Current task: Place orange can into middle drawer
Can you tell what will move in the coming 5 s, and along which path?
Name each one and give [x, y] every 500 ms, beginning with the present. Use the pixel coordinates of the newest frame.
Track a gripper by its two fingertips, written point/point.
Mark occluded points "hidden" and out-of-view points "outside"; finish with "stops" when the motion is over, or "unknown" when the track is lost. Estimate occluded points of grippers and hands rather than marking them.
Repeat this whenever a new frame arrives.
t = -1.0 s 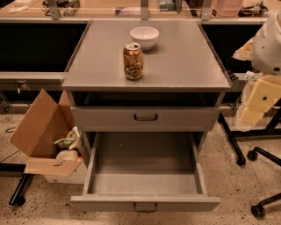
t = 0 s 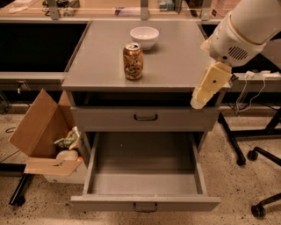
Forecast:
orange soda can: [133, 61] [133, 61] [133, 61] [133, 61] [133, 61] [133, 61] [134, 65] [135, 70] [137, 75] [142, 100] [147, 124]
robot gripper: [196, 106]/[196, 91] [190, 102]/[191, 88] [171, 85]/[174, 71] [152, 69]/[156, 54] [139, 64]/[143, 48] [130, 63]/[136, 47] [128, 66]/[132, 50] [129, 70]/[132, 56] [130, 74]/[131, 62] [136, 100]/[135, 87] [142, 126]/[139, 111]

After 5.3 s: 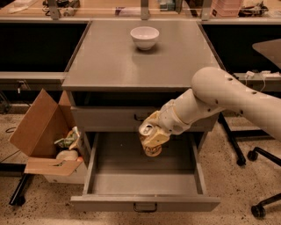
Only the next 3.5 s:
orange soda can: [150, 140] [148, 145] [144, 154] [142, 163] [143, 168] [143, 171] [144, 174] [144, 175]
robot gripper: [146, 144]/[142, 127] [143, 149]/[140, 132] [140, 158]/[139, 141] [138, 168]/[138, 150] [140, 173]/[140, 157] [140, 176]/[140, 160] [140, 179]/[141, 162] [141, 184]/[143, 162]

